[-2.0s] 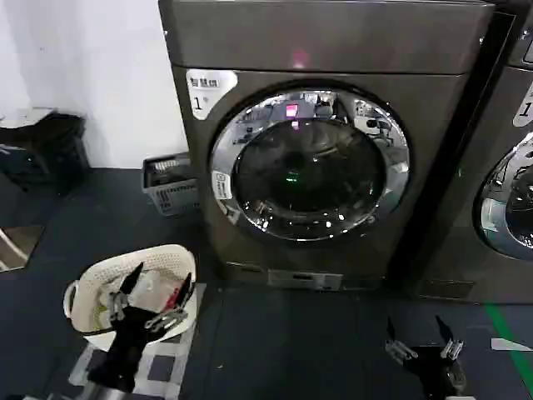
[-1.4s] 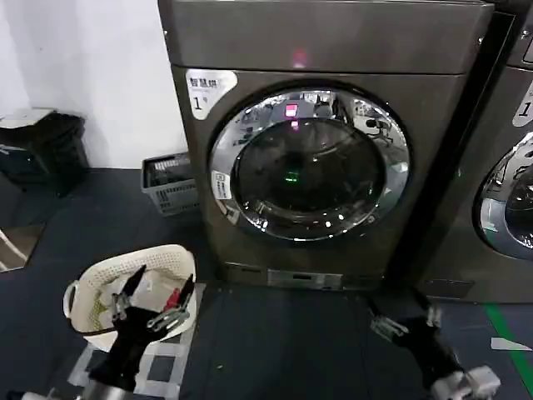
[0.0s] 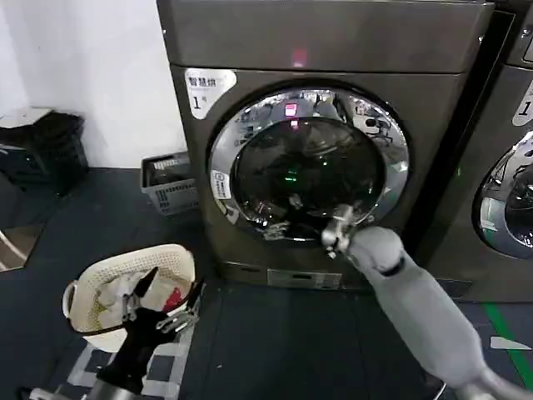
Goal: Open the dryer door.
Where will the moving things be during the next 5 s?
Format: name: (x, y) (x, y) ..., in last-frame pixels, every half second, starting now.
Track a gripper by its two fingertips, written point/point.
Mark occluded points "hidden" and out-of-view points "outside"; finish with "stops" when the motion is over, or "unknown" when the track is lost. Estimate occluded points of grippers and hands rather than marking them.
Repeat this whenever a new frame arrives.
round chrome and glass dryer door: (310, 164) (310, 164) (308, 170) (307, 179) (313, 195) (319, 211) (330, 224) (339, 233) (366, 243) (420, 260) (466, 268)
left gripper: (157, 267)/(203, 279) (155, 267)/(202, 278) (163, 268)/(208, 283) (171, 266)/(212, 286) (166, 249)/(200, 268) (161, 231)/(189, 251) (207, 230)/(233, 254) (258, 234)/(279, 263) (305, 247)/(324, 283) (354, 272)/(376, 317) (400, 280)/(432, 327)
right gripper: (247, 223)/(272, 198) (222, 216)/(240, 190) (211, 228)/(230, 195) (210, 250)/(229, 208) (232, 294)/(244, 245) (254, 339)/(260, 281) (305, 356)/(301, 294) (382, 334)/(381, 282) (436, 308)/(443, 266) outside outside

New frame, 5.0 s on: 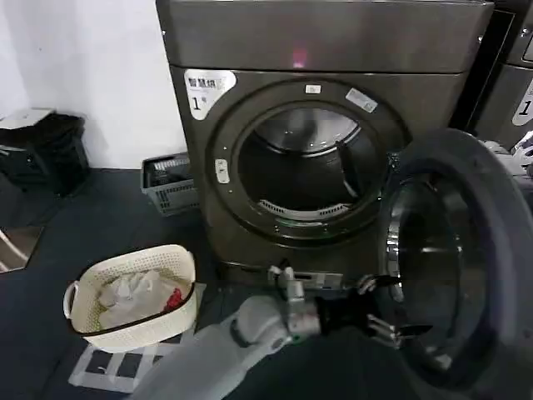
round chrome and glass dryer door: (466, 268) (482, 264) (491, 256) (494, 253) stops
left gripper: (400, 280)/(432, 327) (440, 267)/(473, 315) (448, 250)/(479, 294) (426, 231)/(454, 271) (446, 215)/(483, 261) (420, 222)/(452, 275) (335, 237)/(359, 286) (239, 251)/(254, 294) (154, 264)/(161, 303) (117, 268)/(122, 309) (109, 269)/(112, 310)

